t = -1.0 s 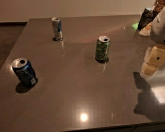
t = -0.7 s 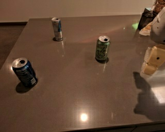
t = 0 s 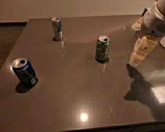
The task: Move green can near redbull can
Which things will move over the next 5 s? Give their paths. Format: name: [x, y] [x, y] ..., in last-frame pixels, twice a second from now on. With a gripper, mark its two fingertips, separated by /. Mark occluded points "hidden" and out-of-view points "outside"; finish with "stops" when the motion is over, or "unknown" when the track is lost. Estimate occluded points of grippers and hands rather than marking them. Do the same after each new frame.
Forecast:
green soda can: [103, 49] [103, 49] [103, 49] [103, 49] [102, 48] [102, 47] [102, 46] [94, 36] [88, 29] [80, 30] [73, 31]
robot gripper: [133, 65]/[133, 27] [123, 56]/[128, 25] [115, 53]/[121, 28] [107, 53]/[113, 34] [104, 52]/[109, 37] [103, 51]/[107, 39] [102, 49]/[104, 41] [93, 38]/[96, 31] [86, 30]/[89, 24] [78, 31]/[83, 25] [70, 32]/[76, 27]

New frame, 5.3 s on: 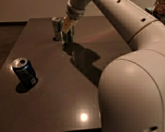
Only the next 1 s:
green soda can: [68, 31] [65, 35] [65, 35]
robot gripper: [64, 32]/[71, 27] [61, 35]/[68, 30] [61, 36]/[69, 30]

